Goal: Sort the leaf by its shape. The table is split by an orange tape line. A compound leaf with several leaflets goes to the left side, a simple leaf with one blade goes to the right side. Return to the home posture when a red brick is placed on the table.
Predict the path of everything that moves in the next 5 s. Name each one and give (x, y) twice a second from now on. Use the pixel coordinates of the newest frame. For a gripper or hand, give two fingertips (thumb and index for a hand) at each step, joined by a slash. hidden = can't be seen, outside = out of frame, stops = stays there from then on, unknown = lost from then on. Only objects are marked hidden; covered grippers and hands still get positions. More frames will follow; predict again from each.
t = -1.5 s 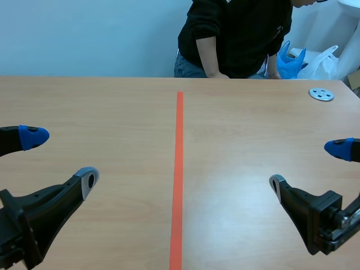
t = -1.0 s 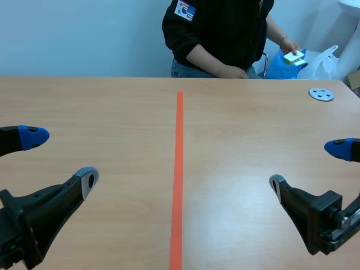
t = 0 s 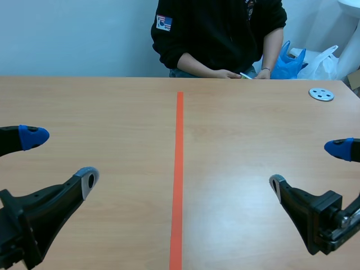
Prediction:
white card with palmate maple leaf: (246, 77) (248, 74) (249, 71) (178, 102) (174, 166) (177, 172) stops
white card with three-lobed leaf: hidden hidden hidden hidden hidden hidden hidden (252, 58) (260, 71) (262, 75) (263, 77)
hand on the left: (241, 76)/(235, 79) (241, 72)/(237, 78) (241, 68)/(238, 76) (177, 101)/(165, 114) (190, 167)/(159, 170) (208, 154)/(159, 157) (227, 67)/(219, 72) (247, 58)/(254, 66) (257, 68)/(254, 77) (260, 73)/(253, 80) (261, 76)/(253, 81)
hand on the right: (254, 78)/(259, 81) (254, 74)/(258, 79) (254, 70)/(256, 76) (266, 81)/(272, 84) outside outside (263, 71)/(267, 77) (264, 54)/(265, 64) (296, 66)/(300, 69) outside outside
robot's left gripper: (43, 137)/(86, 167) (43, 137)/(86, 167) (43, 137)/(86, 167) (43, 137)/(86, 167) (43, 137)/(86, 167) (43, 137)/(86, 167) (59, 138)/(99, 171) (95, 152)/(126, 182) (133, 164)/(158, 197) (155, 159)/(179, 189) (176, 159)/(201, 189)
robot's right gripper: (283, 179)/(335, 149) (283, 179)/(335, 149) (283, 179)/(335, 149) (283, 179)/(335, 149) (283, 179)/(335, 149) (283, 179)/(335, 149) (283, 179)/(335, 149) (283, 179)/(335, 149) (283, 179)/(335, 149) (282, 181)/(334, 152) (282, 185)/(334, 157)

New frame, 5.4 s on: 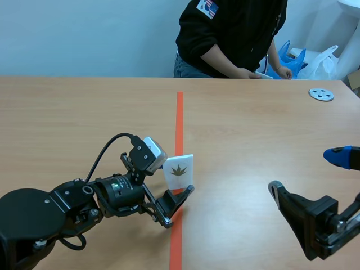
white card with palmate maple leaf: (178, 172) (178, 172) (177, 165) (139, 119) (70, 112) (41, 131) (44, 141) stops
white card with three-lobed leaf: (263, 78) (263, 78) (262, 78) (263, 78) (261, 79) (261, 79) (262, 76) (259, 70) (265, 71) (265, 66) (260, 54)
hand on the left: (261, 77)/(253, 82) (261, 77)/(252, 82) (260, 78)/(251, 82) (260, 78)/(251, 82) (259, 78)/(251, 82) (259, 78)/(251, 82) (258, 74)/(251, 80) (253, 70)/(251, 78) (259, 69)/(261, 76) (257, 67)/(262, 75) (255, 60)/(259, 67)
hand on the right: (285, 78)/(290, 78) (277, 80)/(283, 81) (275, 79)/(282, 80) (272, 79)/(277, 81) (268, 78)/(273, 81) (269, 75)/(273, 79) (268, 76)/(272, 80) (267, 75)/(271, 80) (264, 75)/(268, 79) (275, 71)/(280, 71) (290, 64)/(296, 62)
robot's left gripper: (170, 163)/(188, 182) (177, 166)/(181, 171) (177, 162)/(177, 162) (145, 114)/(146, 114) (63, 102)/(63, 102) (36, 129)/(37, 129) (42, 136)/(45, 135) (13, 126)/(42, 120) (37, 89)/(69, 96) (95, 129)/(125, 156) (104, 146)/(142, 175)

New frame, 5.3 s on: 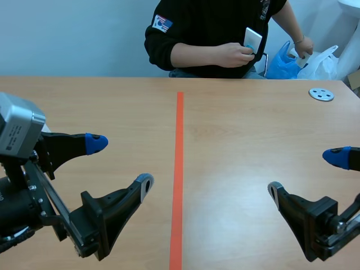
white card with three-lobed leaf: (253, 41) (175, 167) (178, 186) stops
white card with round leaf: (303, 60) (289, 63) (287, 65) (304, 70) (301, 76) (287, 74) hidden hidden hidden hidden hidden
hand on the left: (253, 51)/(254, 57) (183, 155)/(158, 168) (189, 175)/(159, 182) (202, 131)/(174, 134) (207, 73)/(202, 78) (209, 78)/(201, 82) (209, 78)/(201, 82) (209, 78)/(201, 82) (209, 78)/(201, 82) (209, 78)/(201, 82) (216, 79)/(208, 83)
hand on the right: (302, 57)/(309, 55) (289, 61)/(296, 59) (287, 62)/(295, 60) (303, 68)/(311, 66) (297, 78)/(306, 78) (282, 74)/(291, 75) (271, 78)/(279, 80) (260, 82)/(266, 85) (260, 81)/(266, 85) (260, 81)/(266, 84) (247, 79)/(253, 83)
robot's left gripper: (103, 144)/(143, 172) (103, 144)/(143, 172) (103, 144)/(143, 172) (103, 144)/(142, 172) (105, 145)/(143, 178) (83, 150)/(117, 175) (95, 160)/(123, 187) (96, 155)/(125, 184) (133, 152)/(158, 185) (151, 169)/(173, 203) (163, 175)/(180, 206)

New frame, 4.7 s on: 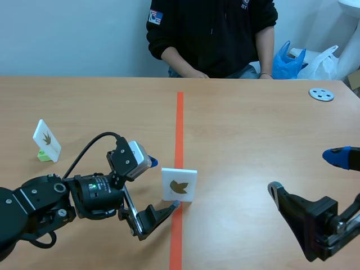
white card with three-lobed leaf: (179, 184) (179, 184) (179, 185) (179, 185) (172, 179) (123, 167) (77, 162) (50, 165) (33, 168) stops
hand on the left: (209, 78)/(201, 82) (220, 79)/(213, 83) stops
hand on the right: (260, 80)/(266, 84) (238, 78)/(244, 82) (240, 80)/(245, 84) stops
robot's left gripper: (155, 165)/(175, 198) (166, 179)/(180, 205) (167, 174)/(180, 190) (181, 174)/(189, 183) (182, 174)/(183, 174) (130, 135)/(131, 135) (47, 137)/(48, 137) (24, 156)/(25, 156) (28, 157)/(29, 156) (11, 147)/(42, 140) (52, 99)/(92, 114)
robot's right gripper: (281, 186)/(333, 157) (281, 186)/(333, 157) (281, 186)/(333, 157) (281, 186)/(333, 157) (281, 186)/(333, 157) (281, 186)/(333, 157) (280, 175)/(332, 147) stops

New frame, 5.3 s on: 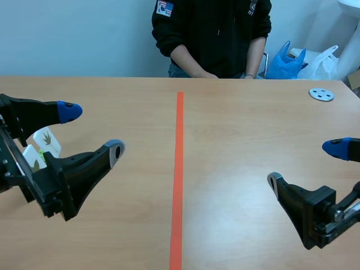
white card with round leaf: hidden hidden hidden (191, 107) (175, 175) stops
hand on the left: (219, 79)/(212, 84) (219, 79)/(212, 84) (205, 82)/(199, 91) (187, 102)/(177, 115) (189, 160)/(161, 167) (199, 128)/(178, 134) (208, 95)/(196, 101) (213, 79)/(206, 84) stops
robot's left gripper: (78, 113)/(115, 140) (85, 136)/(126, 162) (95, 145)/(139, 172) (95, 145)/(139, 172) (95, 145)/(139, 172) (98, 149)/(141, 178) (98, 170)/(135, 197) (122, 169)/(155, 195) (137, 164)/(166, 192) (155, 166)/(180, 198) (180, 158)/(203, 185)

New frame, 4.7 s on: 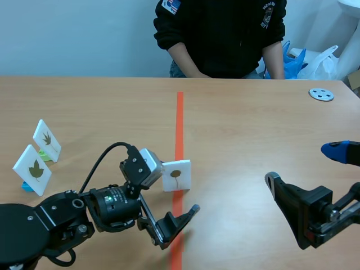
white card with round leaf: (176, 175) (176, 175) (177, 175) (173, 159) (145, 153) (80, 158) (28, 180) (15, 199) (19, 201) stops
hand on the right: outside outside outside outside (284, 78)/(294, 81) outside outside (301, 82)/(310, 82) (310, 78)/(317, 74) (271, 82)/(277, 85) (265, 81)/(271, 85)
robot's left gripper: (167, 168)/(193, 201) (175, 161)/(198, 187) (177, 170)/(178, 171) (176, 160)/(176, 160) (144, 148)/(144, 148) (74, 154)/(75, 154) (27, 175)/(27, 175) (16, 192)/(16, 192) (8, 195)/(23, 193) outside/(9, 160) (7, 133)/(45, 151)

